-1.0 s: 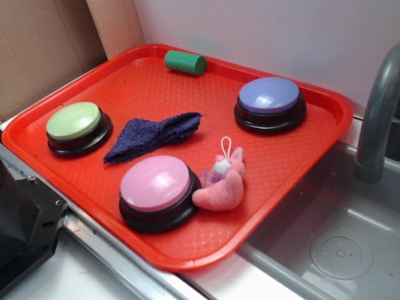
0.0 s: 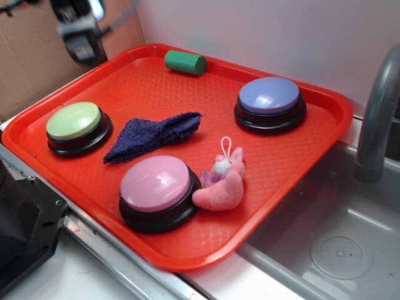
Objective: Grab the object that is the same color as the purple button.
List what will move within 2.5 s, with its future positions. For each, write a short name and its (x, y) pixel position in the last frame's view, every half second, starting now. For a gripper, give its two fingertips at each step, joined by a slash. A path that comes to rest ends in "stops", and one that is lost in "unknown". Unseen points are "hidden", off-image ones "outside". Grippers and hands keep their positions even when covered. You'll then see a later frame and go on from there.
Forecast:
dark purple cloth: (152, 136) (152, 136) (152, 136) (155, 136) (148, 108) (122, 48)
robot's right gripper: (100, 17)/(100, 49) (154, 106)/(144, 138) (149, 117)/(140, 149) (159, 128)/(156, 155) (142, 123)/(143, 143) (112, 53)/(125, 71)

